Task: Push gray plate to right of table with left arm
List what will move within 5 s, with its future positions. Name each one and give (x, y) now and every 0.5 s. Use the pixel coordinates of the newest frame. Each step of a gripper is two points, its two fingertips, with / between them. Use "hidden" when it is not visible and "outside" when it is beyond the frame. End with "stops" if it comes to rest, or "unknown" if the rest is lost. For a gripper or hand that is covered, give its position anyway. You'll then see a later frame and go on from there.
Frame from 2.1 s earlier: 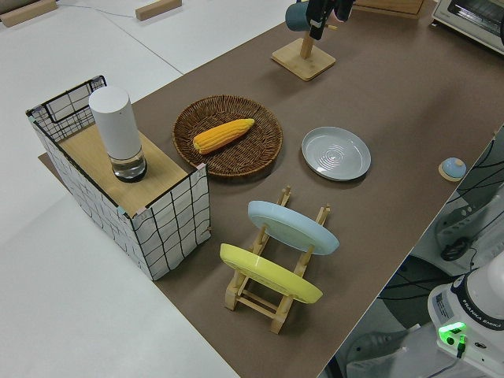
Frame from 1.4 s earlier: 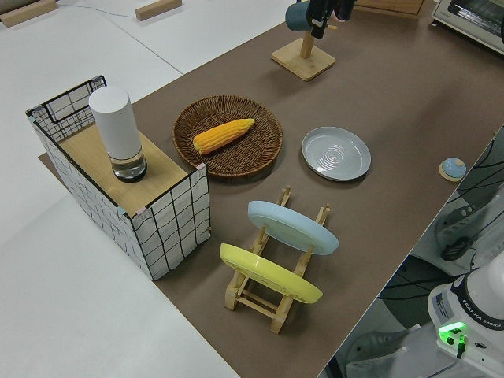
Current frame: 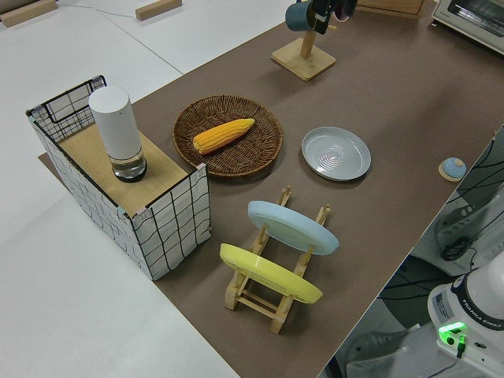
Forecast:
gray plate: (336, 154) (336, 154) (336, 154) (336, 154) (336, 154) (336, 154) (336, 154) (335, 153) (334, 152) (335, 149) (342, 143)
robot's left gripper: (346, 16)/(320, 32) (339, 28)/(314, 44) (321, 70)/(298, 88) (313, 102)/(292, 121) (316, 134)/(298, 154) (323, 152)/(307, 175) (325, 163)/(311, 185) (321, 169)/(311, 184) (318, 173)/(316, 176) (318, 172)/(317, 173) (322, 168)/(322, 168)

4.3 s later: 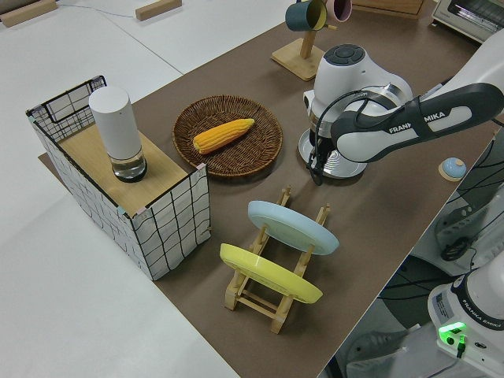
gray plate: (333, 151) (340, 145) (346, 139) (353, 133) (361, 128) (370, 123) (378, 118) (386, 111) (394, 105) (401, 99) (408, 92)
robot's left gripper: (318, 173)/(317, 173) (319, 171)/(319, 172) (330, 162)/(329, 163) (340, 155)/(340, 156) (348, 150)/(348, 150) (360, 142)/(360, 143) (367, 138)/(366, 139) (374, 132)/(373, 133) (381, 124)/(381, 125) (389, 117)/(388, 117) (397, 109)/(396, 110)

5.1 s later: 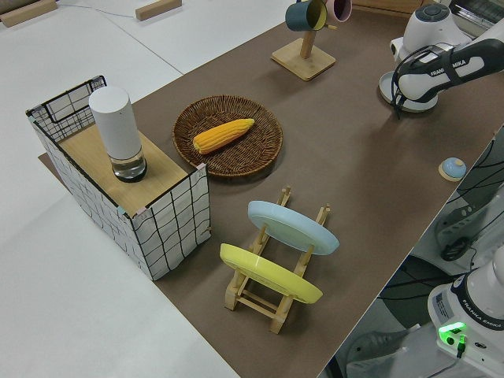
gray plate: (409, 91) (412, 87) (415, 82) (417, 77) stops
robot's left gripper: (397, 108)/(397, 109) (406, 101)/(405, 102) (408, 98)/(408, 98) (410, 95)/(409, 96) (412, 92)/(411, 95) (417, 80)/(411, 96) (418, 72)/(409, 95) (407, 72)/(397, 95) (384, 73)/(371, 94) (350, 79)/(331, 99) (323, 76)/(298, 92)

